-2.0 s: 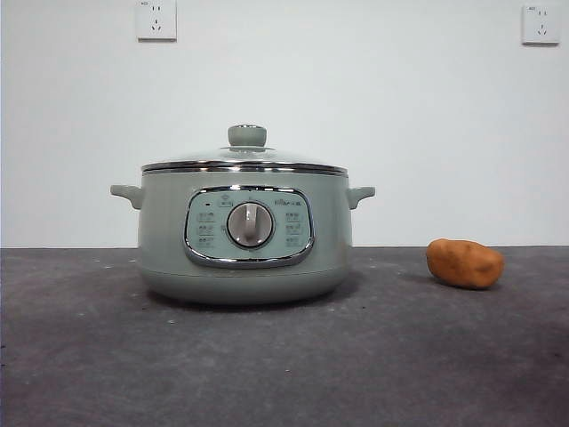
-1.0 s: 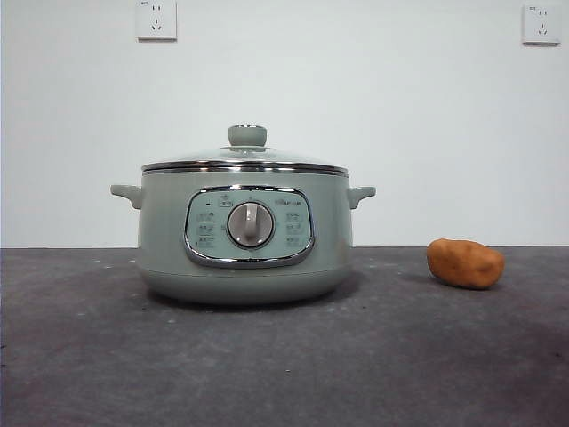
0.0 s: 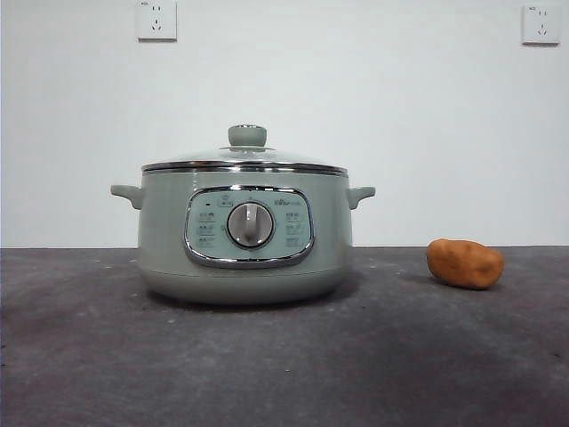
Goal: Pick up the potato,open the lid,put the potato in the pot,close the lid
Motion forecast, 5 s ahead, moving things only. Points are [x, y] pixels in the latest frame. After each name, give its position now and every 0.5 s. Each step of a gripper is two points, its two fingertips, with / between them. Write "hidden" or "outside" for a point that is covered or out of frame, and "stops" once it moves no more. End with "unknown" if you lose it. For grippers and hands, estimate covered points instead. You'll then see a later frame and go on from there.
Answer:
orange-brown potato: [465, 263] [465, 263] [465, 263] [465, 263] [465, 263] [465, 263] [465, 263] [478, 230] [518, 124] [521, 77] [524, 67]
left gripper: outside [0, 144]/[29, 100] [0, 166]/[35, 123] [0, 191]/[41, 151] [18, 123]/[86, 69] [51, 135]/[116, 78] [46, 139]/[113, 83] [94, 86]/[153, 26] [195, 100]/[251, 68] [224, 124]/[280, 108] [228, 140]/[285, 130]
right gripper: outside outside [514, 106]/[567, 147] [464, 116]/[549, 155] [435, 163]/[509, 177] [424, 242]/[487, 243] [429, 270]/[487, 265] [461, 238]/[506, 231] [498, 131]/[544, 126] [501, 81]/[551, 78] [504, 70]/[555, 68]

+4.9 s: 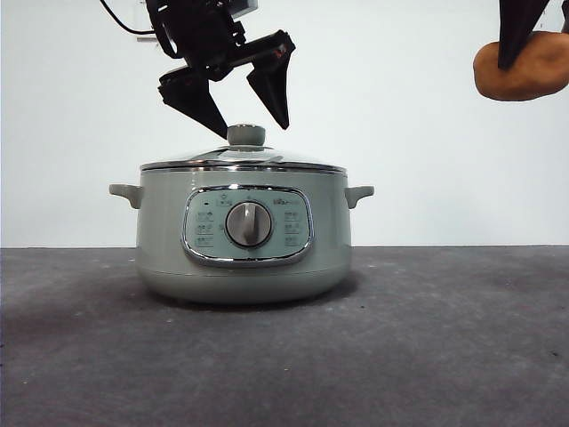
orange-brown potato: [524, 67] [528, 67] [518, 65] [395, 50] [264, 126] hidden hidden hidden hidden hidden hidden
glass pot lid with green knob: [244, 154] [244, 154] [242, 148] [172, 99] [97, 92] [81, 93] [82, 93] [152, 115] [217, 135] [234, 147] [245, 152]
left gripper: [229, 140]/[286, 128] [227, 146]/[273, 144] [226, 136]/[265, 135] [158, 81]/[197, 82] [81, 71]/[121, 74] [65, 71]/[106, 75] [66, 71]/[106, 75] [138, 93]/[177, 96] [203, 116]/[242, 116] [219, 135]/[257, 134] [230, 143]/[267, 142]
right gripper: [503, 70]/[555, 68] [507, 69]/[559, 68] [494, 69]/[547, 65] [367, 50]/[422, 61] [239, 126]/[289, 138] [220, 207]/[273, 213] [213, 163]/[284, 173] [276, 27]/[344, 40] outside outside outside

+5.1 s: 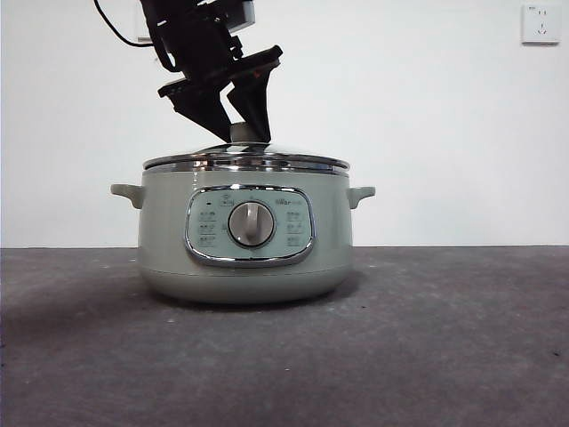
left gripper: [231, 143]/[269, 142] [230, 145]/[272, 143] [223, 141]/[275, 136] outside outside [0, 49]/[2, 4] outside outside outside outside outside

